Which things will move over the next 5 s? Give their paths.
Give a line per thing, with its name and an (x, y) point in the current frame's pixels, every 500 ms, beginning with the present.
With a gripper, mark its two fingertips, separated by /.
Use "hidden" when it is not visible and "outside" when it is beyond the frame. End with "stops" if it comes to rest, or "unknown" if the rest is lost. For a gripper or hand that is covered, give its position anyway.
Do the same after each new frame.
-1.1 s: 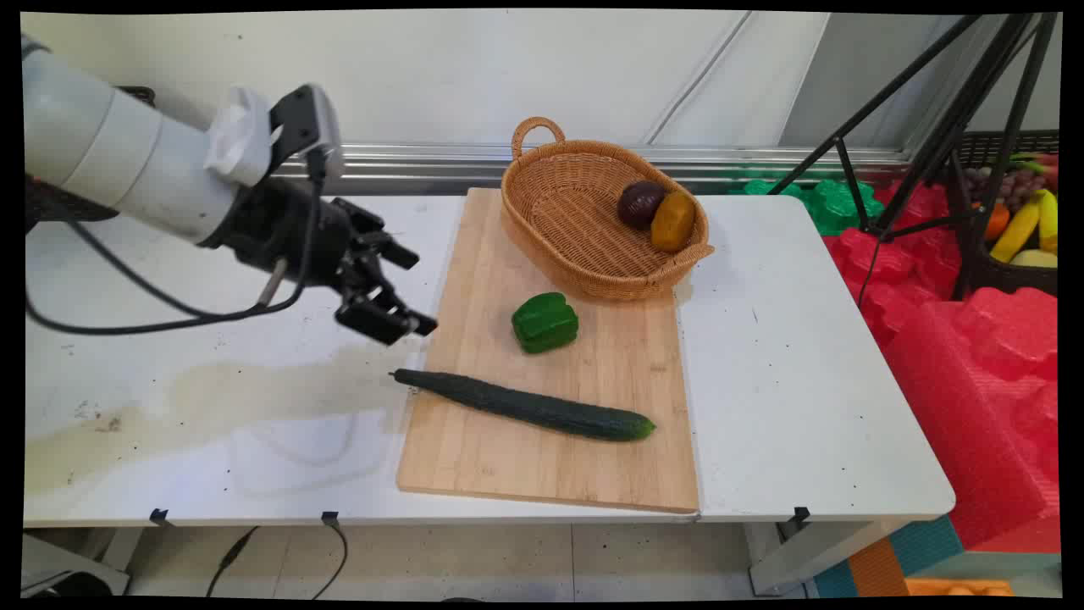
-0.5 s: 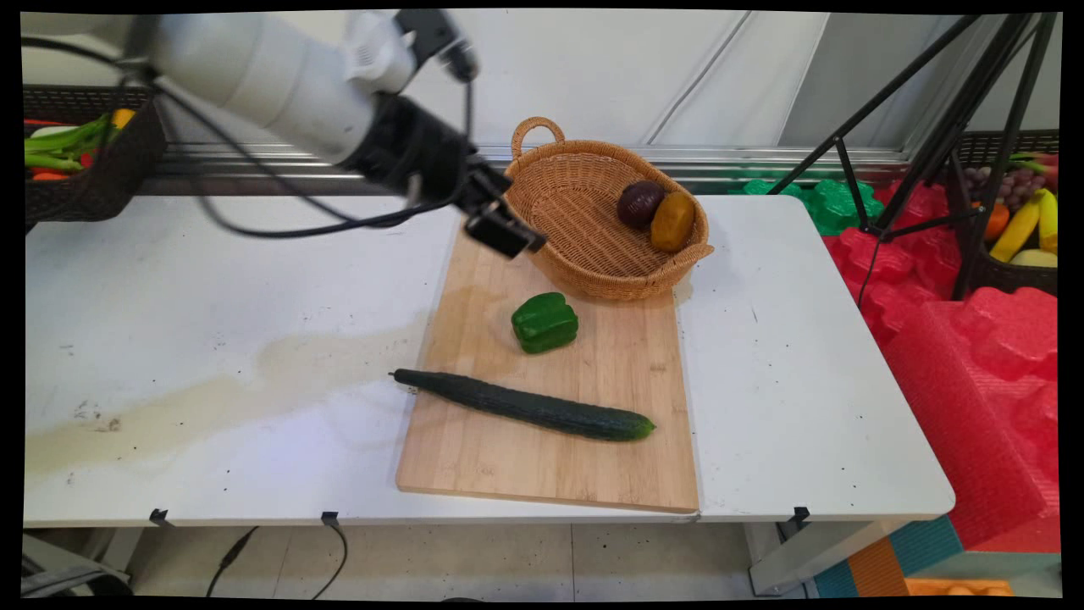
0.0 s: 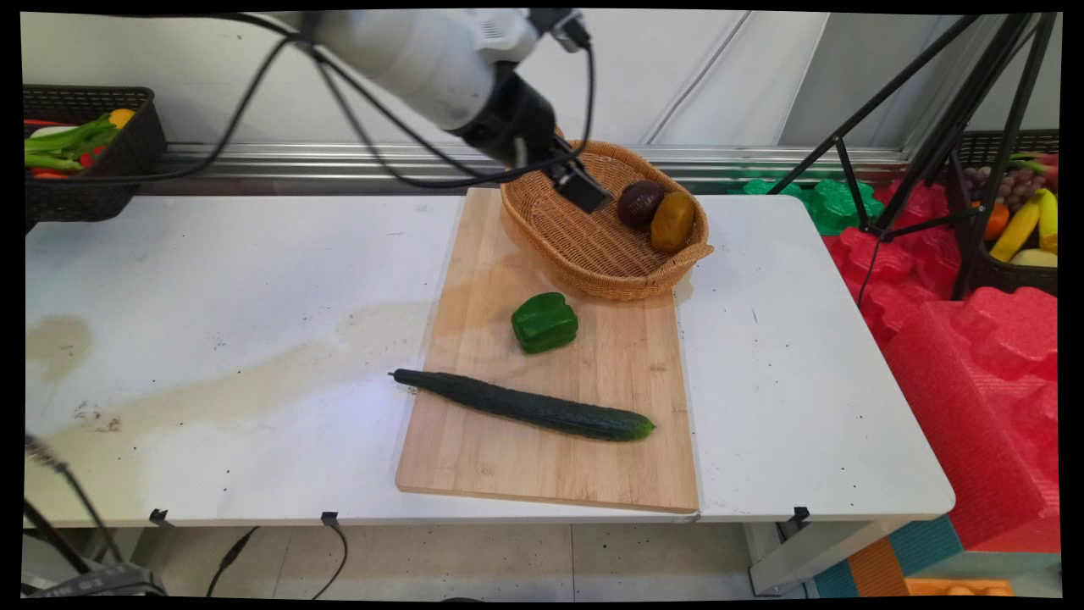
orange-brown potato: (672, 222) (672, 222) (672, 222) (672, 222) (668, 219) (661, 211) (641, 185) (602, 205) (569, 254) (564, 300) (588, 332)
black two-finger gripper: (605, 203)/(571, 158) (644, 197)/(612, 162) (672, 208)/(644, 181) (690, 231)/(658, 205) (684, 227)/(653, 205) (674, 216)/(646, 197) (653, 189)/(628, 172) (610, 207)/(591, 189) (575, 261)/(563, 235) (569, 311)/(561, 281) (592, 344)/(585, 315)

